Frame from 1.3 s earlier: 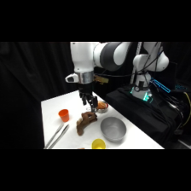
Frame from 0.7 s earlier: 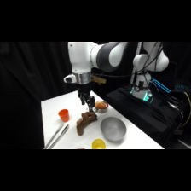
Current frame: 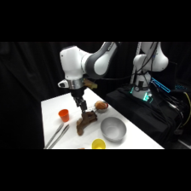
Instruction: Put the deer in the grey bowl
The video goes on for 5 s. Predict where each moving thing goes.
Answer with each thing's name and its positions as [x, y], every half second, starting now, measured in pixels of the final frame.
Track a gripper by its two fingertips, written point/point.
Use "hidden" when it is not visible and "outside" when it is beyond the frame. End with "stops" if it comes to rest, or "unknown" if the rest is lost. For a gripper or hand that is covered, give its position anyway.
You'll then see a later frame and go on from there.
brown plush deer: [86, 122] [86, 122] [86, 122] [85, 122] [84, 121] [87, 117] [90, 113] [93, 109] [108, 112] [113, 119] [111, 124]
gripper: [78, 106]/[84, 113] [80, 113]/[85, 120] [79, 117]/[85, 124] [78, 120]/[84, 126] [79, 122]/[81, 125] [80, 121]/[81, 122] [79, 114]/[80, 115] [88, 110]/[89, 111] [103, 113]/[105, 114] [109, 120]/[111, 121] [107, 124]/[112, 127]

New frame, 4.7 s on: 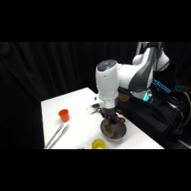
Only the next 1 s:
brown plush deer: [113, 123] [109, 124] [108, 124]
gripper: [109, 123]/[110, 124] [105, 122]/[113, 128] [101, 117]/[111, 124]

